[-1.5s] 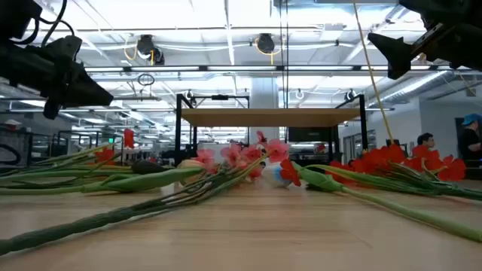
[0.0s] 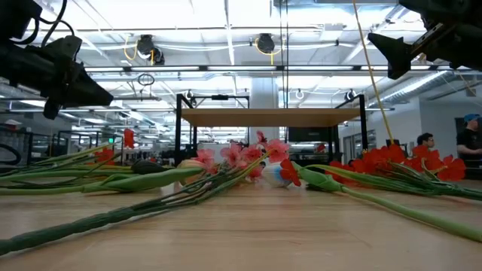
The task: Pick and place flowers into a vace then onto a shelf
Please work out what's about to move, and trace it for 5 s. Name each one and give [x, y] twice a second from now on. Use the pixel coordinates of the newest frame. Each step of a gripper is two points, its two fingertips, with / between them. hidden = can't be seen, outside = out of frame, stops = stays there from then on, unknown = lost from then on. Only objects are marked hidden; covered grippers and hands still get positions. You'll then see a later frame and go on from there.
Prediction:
robot's left gripper: [111, 103]/[113, 99] [111, 103]/[113, 99] [111, 103]/[113, 99] [111, 102]/[112, 100] [117, 86]/[119, 82] [119, 79]/[120, 74] [118, 83]/[119, 79] stops
robot's right gripper: [394, 32]/[367, 62] [390, 27]/[366, 60] [391, 6]/[371, 42] outside/[334, 17] outside outside/[252, 2] [287, 53]/[371, 99] [403, 181]/outside [421, 206]/outside [449, 239]/outside [435, 235]/outside

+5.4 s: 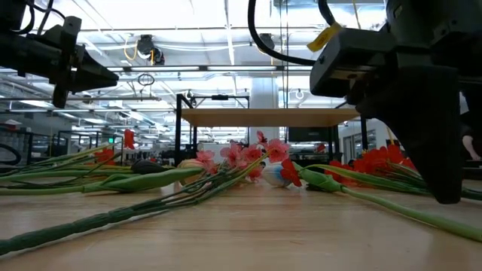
red flower bunch: [393, 172] [393, 172] [393, 172] [392, 173] [363, 165] [321, 147] [255, 120] [242, 137] [253, 158] [256, 161] [255, 162]
pink flower bunch: [185, 193] [185, 193] [185, 193] [185, 193] [185, 193] [182, 193] [170, 196] [167, 199] stops
robot's left gripper: [117, 83]/[119, 79] [117, 84]/[119, 80] [117, 84]/[119, 80] [117, 84]/[119, 79] [119, 55]/[120, 50] [114, 33]/[114, 27] [104, 17]/[103, 10] [141, 53]/[141, 46] [158, 50]/[158, 43] [159, 55]/[159, 48] [159, 55]/[159, 48]
robot's right gripper: [430, 234]/outside [438, 226]/outside [462, 231]/outside outside [408, 222]/[408, 222] [353, 159]/[353, 159] [296, 110]/[296, 110] [271, 28]/[271, 28] [248, 86]/[265, 105] [235, 184]/[273, 211] [233, 198]/[259, 214]

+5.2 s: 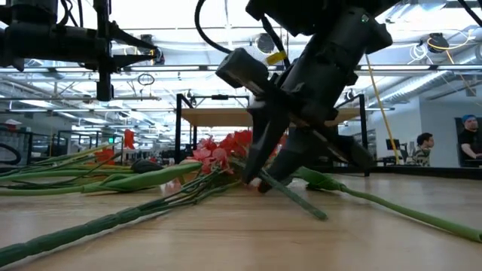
red flower bunch: [255, 163] [243, 105] [298, 31] [350, 11] [385, 8] [401, 5] [414, 9] [420, 12] hidden hidden [456, 8]
robot's left gripper: [159, 56]/[159, 49] [160, 55]/[160, 48] [163, 61]/[163, 54] [164, 70]/[165, 64] [184, 86]/[186, 79] [245, 82]/[246, 75] [319, 53]/[320, 44] outside outside outside outside
robot's right gripper: [241, 202]/[253, 209] [242, 153]/[244, 154] [304, 66]/[304, 67] [353, 50]/[353, 51] [424, 33]/[424, 34] [476, 14]/[476, 15] outside outside outside outside [396, 13]/[397, 14]

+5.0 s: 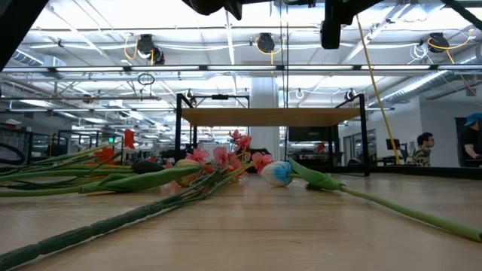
red flower bunch: [456, 8] [410, 4] [361, 2] hidden hidden hidden hidden hidden hidden hidden hidden
robot's right gripper: [396, 13]/[397, 14] [397, 24]/[398, 25] outside/[429, 7] [445, 1]/[443, 12] [424, 45]/[423, 52] [420, 50]/[419, 57] [421, 54]/[419, 60] [423, 89]/[423, 96] [423, 90]/[422, 97] [429, 78]/[429, 86] [433, 27]/[432, 29]

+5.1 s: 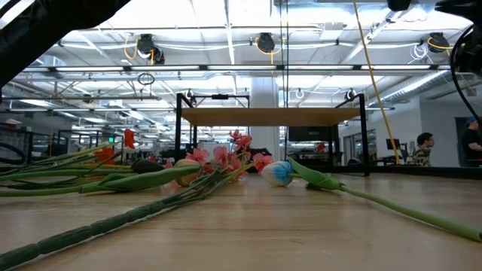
robot's right gripper: [435, 23]/[434, 24] outside outside outside outside [432, 36]/[432, 37] [401, 57]/[401, 57] [381, 60]/[382, 60] [366, 73]/[366, 73] [360, 106]/[360, 106] [410, 96]/[410, 96]

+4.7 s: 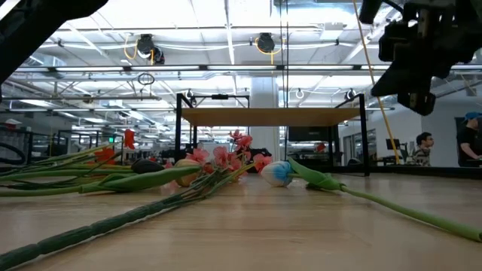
robot's right gripper: [369, 108]/[369, 109] [462, 94]/[462, 94] outside outside outside outside outside outside outside outside outside

